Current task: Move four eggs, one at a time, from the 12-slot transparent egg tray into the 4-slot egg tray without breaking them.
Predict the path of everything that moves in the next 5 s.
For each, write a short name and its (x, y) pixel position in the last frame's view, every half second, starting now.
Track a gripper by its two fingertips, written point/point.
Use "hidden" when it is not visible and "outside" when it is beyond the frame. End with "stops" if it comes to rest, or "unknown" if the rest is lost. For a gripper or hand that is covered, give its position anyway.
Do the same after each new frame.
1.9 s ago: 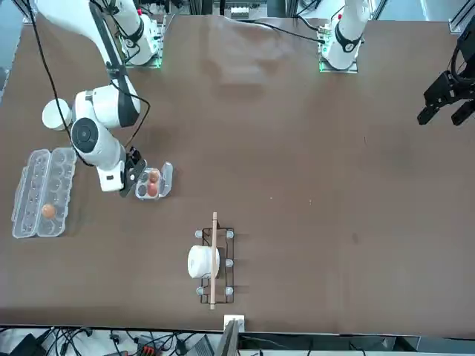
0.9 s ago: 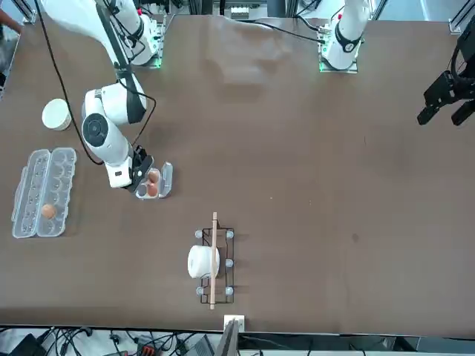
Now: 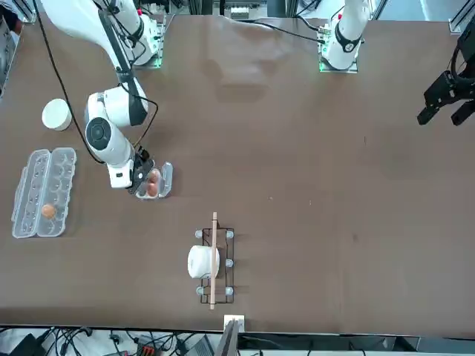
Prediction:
left gripper: (140, 182)/(148, 168) (136, 181)/(144, 166) (123, 183)/(132, 166) (79, 196)/(93, 174) (55, 207)/(66, 182) (47, 215)/(56, 189) (43, 221)/(50, 195) (44, 225)/(50, 199) (46, 224)/(52, 199) (47, 225)/(52, 201) (49, 221)/(52, 202)

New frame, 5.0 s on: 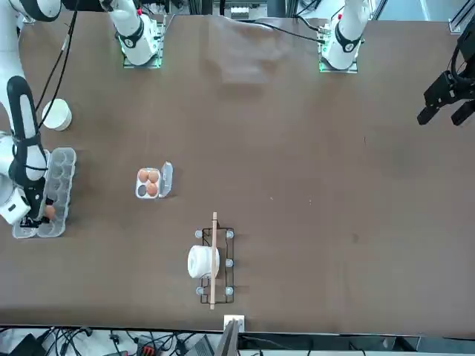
brown egg: (48, 211) (48, 211) (47, 211) (47, 202) (65, 195) (91, 188) (108, 185) (122, 185) (130, 184) (134, 184) (137, 187)
left gripper: (49, 221)/(52, 202) (48, 220)/(52, 202) (47, 220)/(51, 202) (46, 212)/(51, 193) (63, 204)/(71, 186) (87, 196)/(97, 179) (105, 193)/(116, 177) (120, 193)/(129, 178) (127, 192)/(137, 177) (131, 192)/(141, 178) (135, 194)/(144, 180)

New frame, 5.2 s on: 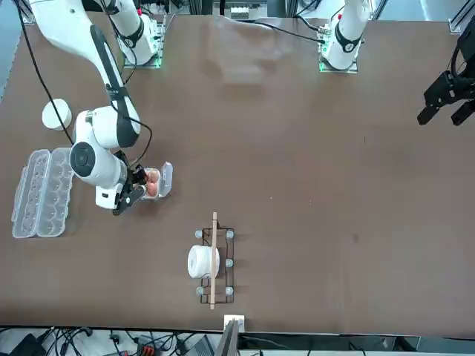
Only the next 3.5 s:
left gripper: (137, 194)/(145, 181) (137, 195)/(146, 181) (132, 195)/(142, 181) (124, 190)/(134, 177) (109, 172)/(120, 165) (93, 153)/(105, 152) (81, 135)/(95, 140) (83, 125)/(96, 132)

